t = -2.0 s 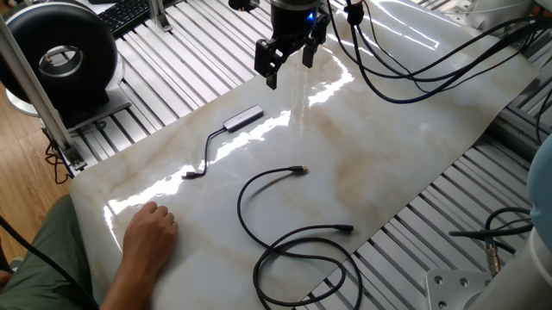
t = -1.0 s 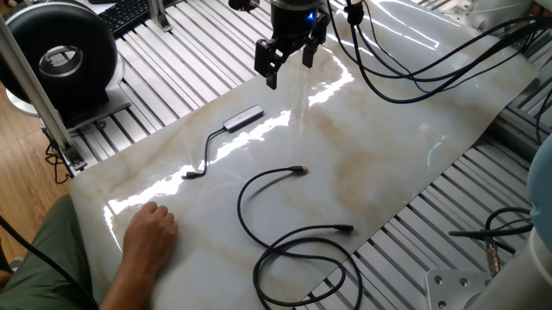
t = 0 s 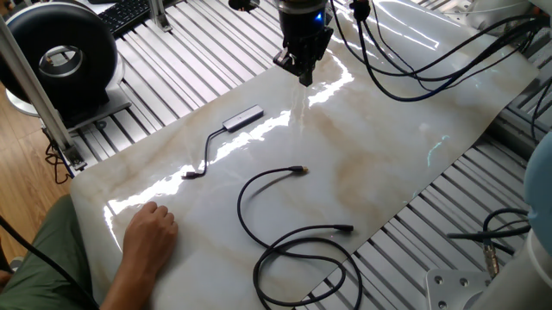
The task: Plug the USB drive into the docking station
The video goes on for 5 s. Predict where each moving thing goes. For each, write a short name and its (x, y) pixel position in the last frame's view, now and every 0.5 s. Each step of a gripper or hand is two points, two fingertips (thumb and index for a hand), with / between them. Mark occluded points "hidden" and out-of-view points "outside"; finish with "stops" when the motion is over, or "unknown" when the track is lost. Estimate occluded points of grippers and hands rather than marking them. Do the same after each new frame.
black USB cable: (295, 245) (295, 245) (295, 245) (295, 245) (295, 245) (295, 245) (295, 245) (295, 245) (295, 245) (287, 242) (284, 241)
human hand: (143, 212)/(154, 204) (143, 212)/(154, 204) (143, 212)/(154, 204) (143, 212)/(154, 204) (143, 212)/(154, 204) (143, 212)/(154, 204) (143, 212)/(154, 204) (158, 205)/(172, 199) (230, 174)/(260, 177) (243, 174)/(249, 167) (236, 170)/(240, 163)
gripper: (306, 84)/(306, 84) (301, 93)/(302, 93) (296, 102)/(297, 101) (296, 103)/(297, 103) (294, 103)/(294, 103) (294, 100)/(295, 100) (300, 93)/(301, 92) (304, 93)/(305, 92) (315, 98)/(315, 97) (301, 119)/(301, 119) (286, 134)/(286, 134)

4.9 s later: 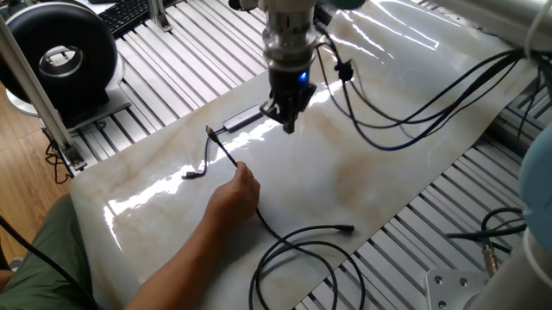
black USB cable: (285, 241) (284, 240) (283, 240) (285, 239) (299, 243) (308, 246) (310, 246) (305, 244) (300, 244) (298, 244) (295, 242)
human hand: (237, 170)/(241, 163) (231, 170)/(235, 163) (227, 172)/(231, 166) (227, 174)/(232, 168) (234, 173)/(241, 168) (243, 172)/(252, 168) (249, 161)/(259, 157) (254, 141)/(267, 138) (254, 145)/(269, 140) (253, 155)/(271, 150) (243, 158)/(258, 152)
gripper: (289, 132)/(290, 131) (280, 138)/(280, 137) (273, 136)/(274, 135) (262, 134)/(263, 134) (254, 136)/(255, 136) (266, 126)/(266, 126) (254, 128)/(264, 124) (246, 123)/(261, 116) (244, 126)/(258, 119) (241, 128)/(255, 122) (240, 128)/(253, 123)

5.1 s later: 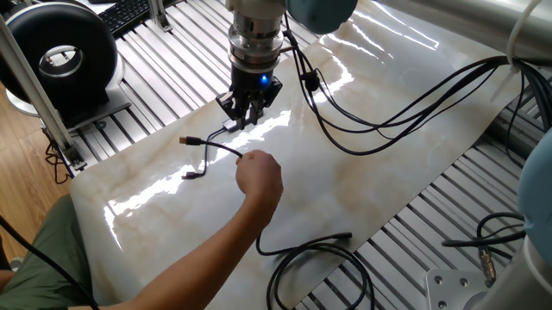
black USB cable: (294, 242) (299, 242) (298, 237) (294, 234) (292, 232) (289, 231) (289, 231) (289, 231) (289, 231) (292, 229) (294, 227)
human hand: (241, 158)/(255, 152) (251, 144)/(266, 139) (247, 130)/(258, 127) (241, 126)/(253, 122) (239, 124)/(251, 121) (237, 123)/(250, 120) (237, 122)/(249, 120) (237, 122)/(249, 120) (235, 125)/(249, 124) (234, 123)/(245, 124) (232, 122)/(241, 123)
gripper: (239, 128)/(253, 123) (240, 127)/(253, 123) (239, 127)/(252, 123) (238, 130)/(250, 126) (238, 132)/(248, 129) (239, 132)/(249, 129) (242, 135)/(249, 133) (245, 135)/(246, 134) (250, 133)/(250, 133) (261, 119)/(262, 119) (268, 102)/(269, 101)

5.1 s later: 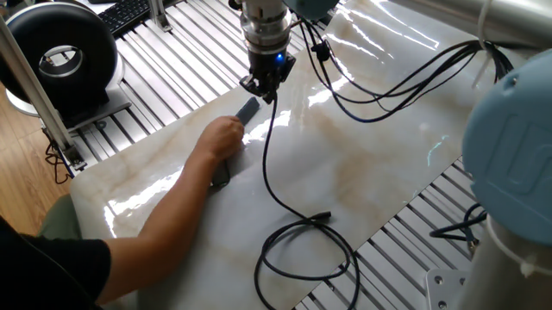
black USB cable: (295, 226) (295, 225) (293, 226) (292, 225) (291, 223) (289, 220) (287, 219) stops
human hand: (232, 121)/(241, 123) (232, 122)/(241, 123) (233, 123)/(242, 124) (238, 129)/(247, 130) (238, 131)/(247, 131) stops
gripper: (269, 101)/(269, 100) (268, 102)/(269, 102) (265, 106)/(265, 106) (265, 105)/(266, 104) (263, 105)/(264, 105) (256, 105)/(257, 105) (246, 106)/(247, 106) (245, 111)/(245, 111) stops

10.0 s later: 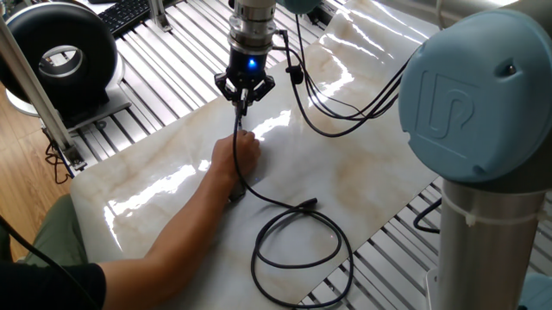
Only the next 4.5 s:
human hand: (239, 133)/(248, 132) (239, 133)/(248, 132) (241, 132)/(249, 131) (240, 130)/(248, 129) (241, 130)/(253, 132) (238, 131)/(248, 132) (212, 152)/(222, 150) (174, 183)/(185, 178) stops
gripper: (248, 110)/(248, 110) (247, 110)/(247, 110) (247, 110)/(248, 110) (248, 110)/(249, 110) (238, 107)/(262, 104) (243, 102)/(263, 98) (273, 90)/(275, 89) (294, 84)/(294, 83) (303, 80)/(304, 80) (306, 82)/(307, 82)

